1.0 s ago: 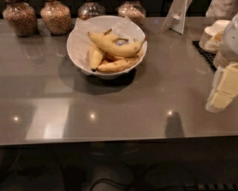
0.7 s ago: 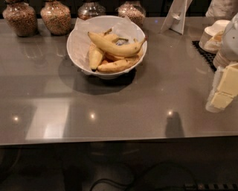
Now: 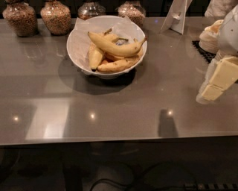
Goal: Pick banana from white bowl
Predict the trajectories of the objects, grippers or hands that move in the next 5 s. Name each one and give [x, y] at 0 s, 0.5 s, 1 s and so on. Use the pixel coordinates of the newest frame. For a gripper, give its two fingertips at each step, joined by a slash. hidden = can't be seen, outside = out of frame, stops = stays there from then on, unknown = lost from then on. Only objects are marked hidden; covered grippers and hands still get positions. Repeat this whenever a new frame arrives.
robot gripper: [202, 101]/[201, 37] [183, 86]/[189, 23] [163, 69]/[173, 11] [135, 61]/[144, 8] [129, 63]/[139, 12] [124, 63]/[132, 18] [119, 57]/[122, 25] [116, 55]/[115, 30] [113, 58]/[114, 31] [114, 58]/[115, 34] [115, 57]/[116, 42]

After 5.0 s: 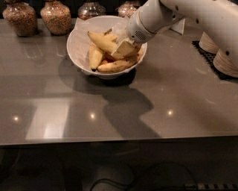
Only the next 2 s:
yellow banana: [116, 46] [115, 43] [114, 41] [117, 37] [122, 37]
robot gripper: [115, 57]/[116, 42] [115, 54]/[117, 39] [114, 52]/[116, 37] [118, 49]/[120, 33] [125, 49]/[126, 32]

